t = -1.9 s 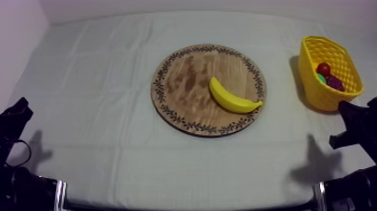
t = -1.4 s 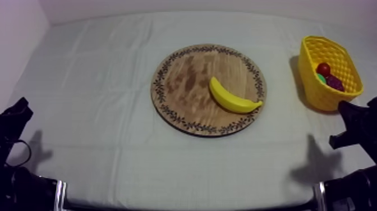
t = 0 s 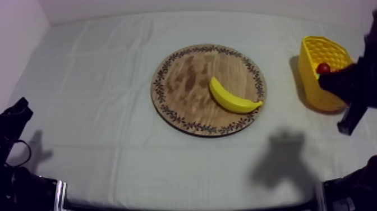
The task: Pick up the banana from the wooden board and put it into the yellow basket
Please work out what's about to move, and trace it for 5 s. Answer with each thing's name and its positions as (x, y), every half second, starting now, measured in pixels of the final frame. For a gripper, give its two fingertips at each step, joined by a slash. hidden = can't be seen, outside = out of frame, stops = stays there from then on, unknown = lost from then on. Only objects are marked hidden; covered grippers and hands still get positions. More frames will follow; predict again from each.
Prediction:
yellow banana: (232, 99) (232, 99) (232, 99) (232, 99) (232, 99) (232, 99) (232, 99) (232, 99) (232, 97) (232, 92) (234, 82)
robot's right gripper: (322, 78)/(322, 78) (298, 26)/(299, 26) (263, 25)/(263, 24) (253, 22)/(259, 15) (241, 44)/(268, 11) (244, 88)/(267, 54) (234, 112)/(256, 79) (221, 116)/(242, 86) (213, 112)/(235, 86) (221, 103)/(230, 93) (224, 87)/(232, 77)

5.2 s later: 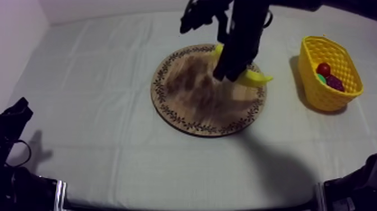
yellow banana: (239, 70) (257, 40) (287, 30) (327, 33) (353, 39) (352, 52) (340, 71) (331, 76) stops
robot's right gripper: (229, 74)/(238, 64) (245, 37)/(255, 27) (272, 23)/(284, 17) (318, 23)/(329, 20) (347, 28)/(358, 27) (339, 42)/(350, 41) (326, 62)/(337, 62) (315, 72)/(343, 69) (318, 60)/(347, 57) (333, 55)/(351, 52) (345, 63)/(348, 62)

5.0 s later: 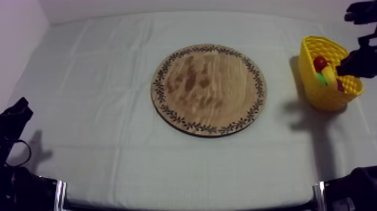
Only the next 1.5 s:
robot's right gripper: (345, 63)/(348, 62) (338, 97)/(339, 96) (343, 103)/(343, 103) (344, 103)/(344, 103)

